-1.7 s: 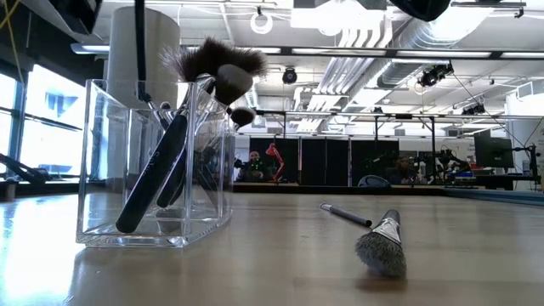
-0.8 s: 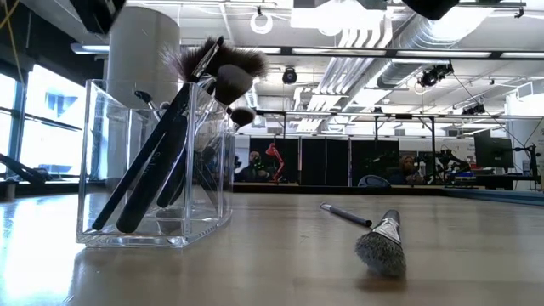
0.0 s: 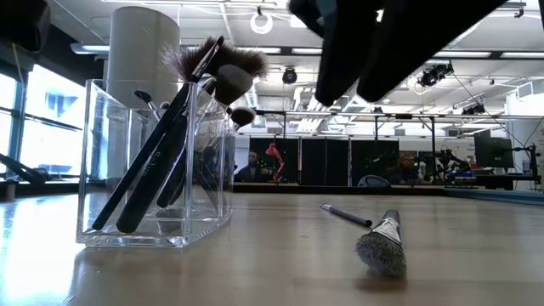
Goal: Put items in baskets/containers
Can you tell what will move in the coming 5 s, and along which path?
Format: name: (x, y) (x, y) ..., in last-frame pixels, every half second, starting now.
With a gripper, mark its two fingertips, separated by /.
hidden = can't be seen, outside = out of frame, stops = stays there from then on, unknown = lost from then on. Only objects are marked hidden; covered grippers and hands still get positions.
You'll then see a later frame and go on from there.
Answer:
thick makeup brush with grey bristles: (384, 242) (410, 230) (437, 218) (369, 58) (194, 30) (165, 79) (177, 130) (188, 145) (187, 145) (183, 144) (179, 144)
robot's right gripper: (366, 97)/(329, 101) (407, 262)/(352, 241) (432, 246)/(430, 245) (337, 14)/(337, 14) outside (156, 35)/(156, 35) (157, 49)/(168, 54) (274, 2)/(283, 8) (339, 96)/(349, 97) (316, 152)/(329, 152) (319, 200)/(332, 197)

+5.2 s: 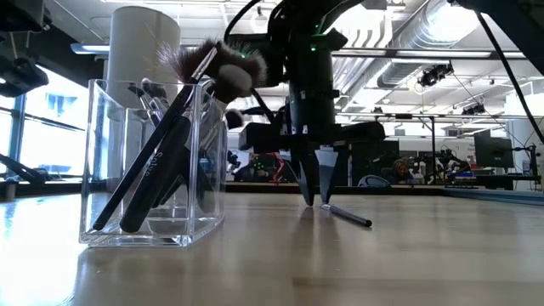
small black eyeshadow brush: (346, 215) (354, 218) (354, 218) (383, 179) (412, 140) hidden hidden hidden hidden hidden hidden
robot's left gripper: outside outside outside outside outside (1, 85)/(1, 85) outside (68, 68)/(68, 68) (126, 61)/(126, 61) (128, 67)/(128, 67) (130, 70)/(130, 70)
robot's right gripper: (314, 200)/(327, 198) (326, 209)/(326, 209) (316, 185)/(328, 184) (332, 223)/(339, 223) (347, 136)/(347, 136) outside (199, 35)/(199, 35) (186, 51)/(191, 59) outside/(203, 14) (289, 15)/(293, 21) (446, 89)/(448, 89)

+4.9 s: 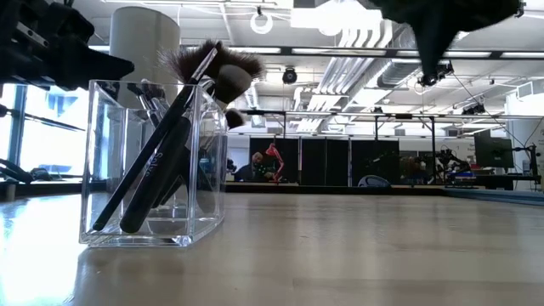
small black eyeshadow brush: hidden hidden hidden hidden (403, 92) (253, 48) (184, 74) (193, 108) (208, 144) stops
robot's right gripper: (427, 72)/(427, 72) outside outside (530, 212)/(531, 212) (367, 78)/(367, 78) outside (179, 27)/(179, 27) outside/(191, 16) (199, 59)/(211, 82) (217, 2)/(221, 21) (342, 48)/(341, 49)

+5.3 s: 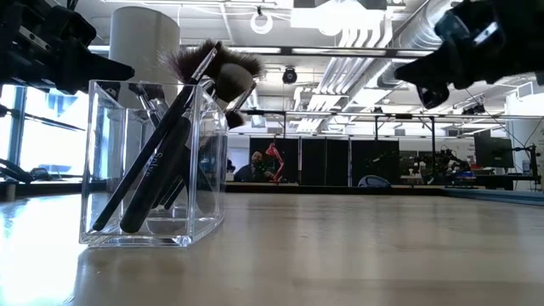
robot's right gripper: (392, 72)/(392, 73) (424, 66)/(424, 66) (429, 78)/(429, 78) stops

